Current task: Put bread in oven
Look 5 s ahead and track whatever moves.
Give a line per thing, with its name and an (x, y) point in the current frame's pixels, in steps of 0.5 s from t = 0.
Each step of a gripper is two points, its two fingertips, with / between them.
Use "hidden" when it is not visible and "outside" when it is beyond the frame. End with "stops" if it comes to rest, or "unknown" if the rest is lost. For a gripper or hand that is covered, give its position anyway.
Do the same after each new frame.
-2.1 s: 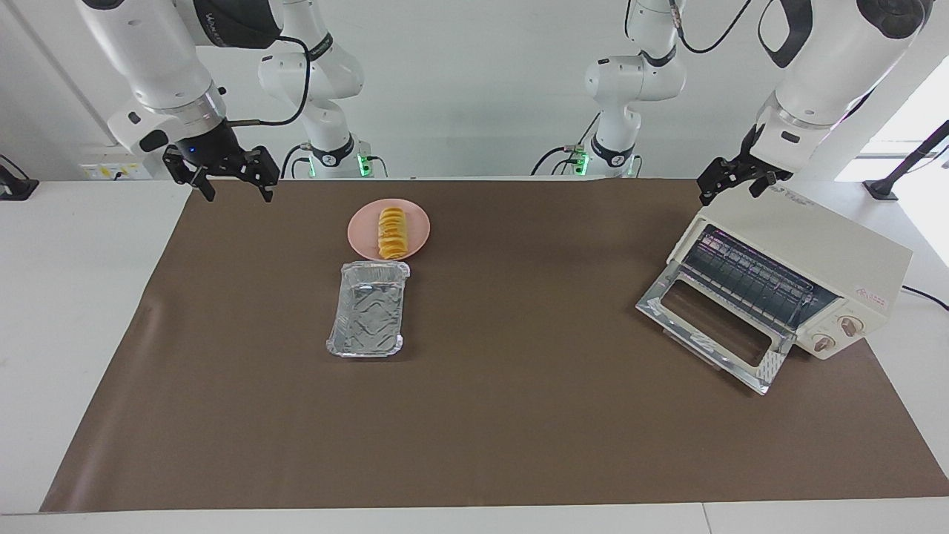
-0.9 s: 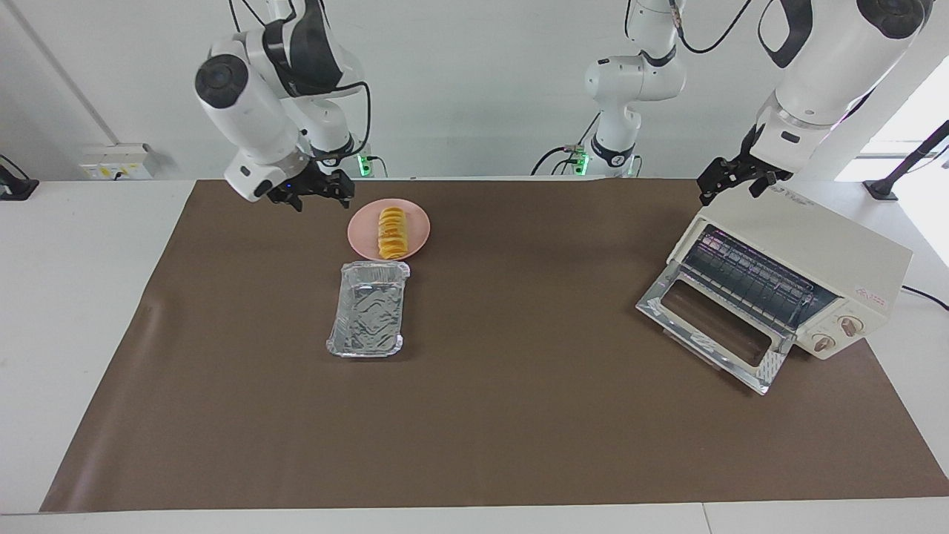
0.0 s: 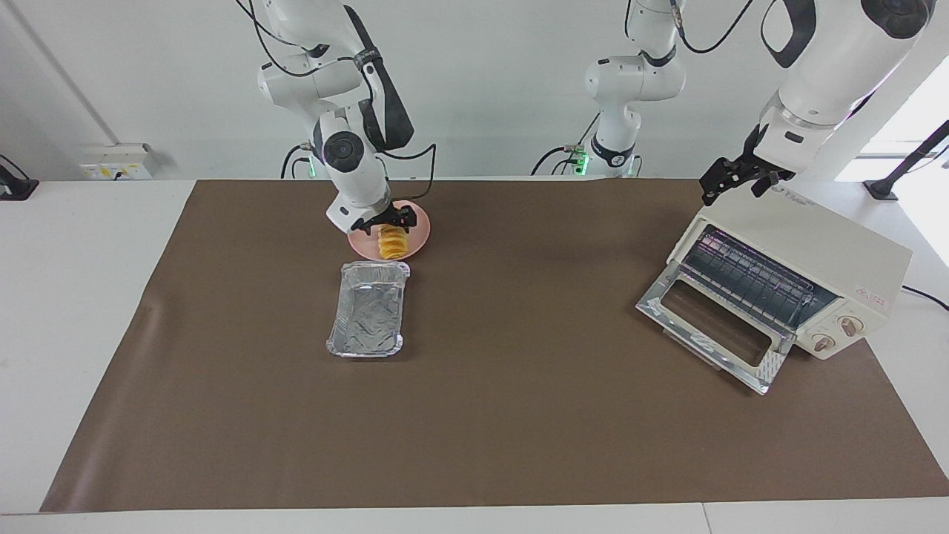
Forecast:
golden ridged bread loaf: (393, 233) (393, 233) (390, 230) (367, 259) (377, 309) (380, 323) (378, 322) (378, 322) (378, 325) (386, 332) (469, 326)
aluminum foil tray: (369, 309) (369, 309) (369, 309) (369, 309) (369, 309) (369, 309) (369, 310) (369, 310) (370, 313) (382, 320) (466, 312)
robot's right gripper: (370, 233)/(406, 231) (377, 230)/(403, 230) (388, 218)/(394, 218) (366, 233)/(371, 233) (377, 310)/(382, 310) (376, 315)/(386, 315) (335, 311)/(375, 310) (319, 308)/(356, 309) (335, 309)/(347, 309) (346, 315)/(346, 315) (434, 304)/(435, 304)

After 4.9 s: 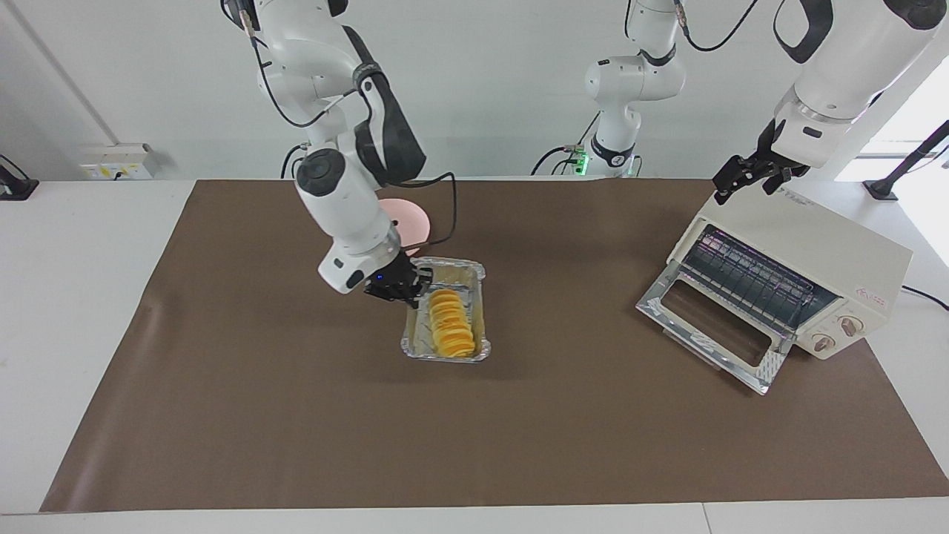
golden ridged bread loaf: (451, 323) (547, 335) (568, 338) stops
aluminum foil tray: (446, 310) (547, 321) (569, 326) stops
robot's left gripper: (723, 200)/(768, 190) (723, 200)/(768, 190) (724, 201)/(769, 191) (725, 204)/(770, 194) (689, 231)/(736, 225) (567, 282)/(613, 276) (516, 313)/(558, 308) (511, 325)/(552, 318) (502, 325)/(541, 319) (514, 328)/(535, 324) (532, 327)/(533, 327)
robot's right gripper: (408, 307)/(409, 307) (510, 317)/(511, 317) (534, 324)/(534, 323) (505, 325)/(528, 323) (403, 289)/(453, 280) (294, 239)/(346, 232) (231, 234)/(282, 231) (215, 232)/(269, 231) (211, 221)/(265, 220) (208, 215)/(263, 215) (211, 212)/(266, 211)

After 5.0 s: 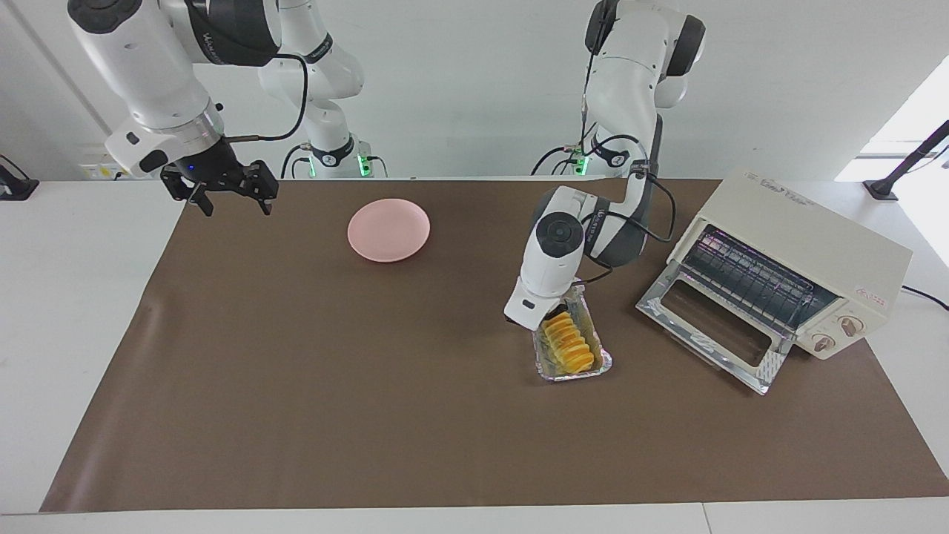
golden ridged bread loaf: (568, 343) (611, 327) (680, 312) (716, 313) (736, 311) (748, 309) (760, 306) (766, 299) (761, 291) stops
aluminum foil tray: (566, 332) (605, 318) (668, 307) (711, 308) (729, 306) (738, 304) (747, 300) (752, 293) (749, 285) stops
robot's left gripper: (533, 326)/(533, 326) (573, 323)/(574, 322) (636, 321)/(637, 320) (692, 326)/(693, 325) (714, 323)/(714, 322) (730, 316)/(730, 316) (734, 313)/(735, 312) (745, 304)/(745, 303) (727, 300)/(727, 299) (723, 295)/(723, 294) (731, 292)/(732, 291)

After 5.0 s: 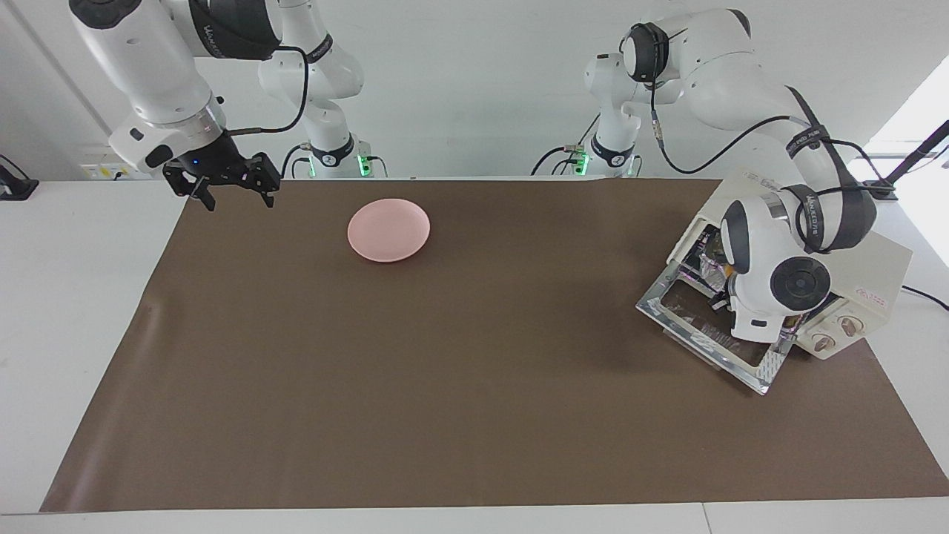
robot's left gripper: (731, 292)/(731, 291) (740, 290)/(741, 290) (739, 296)/(741, 294) (724, 308)/(755, 286) (725, 310)/(762, 284) (738, 269)/(784, 251) (739, 208)/(787, 198) (722, 182)/(770, 176) (716, 191)/(763, 187) stops

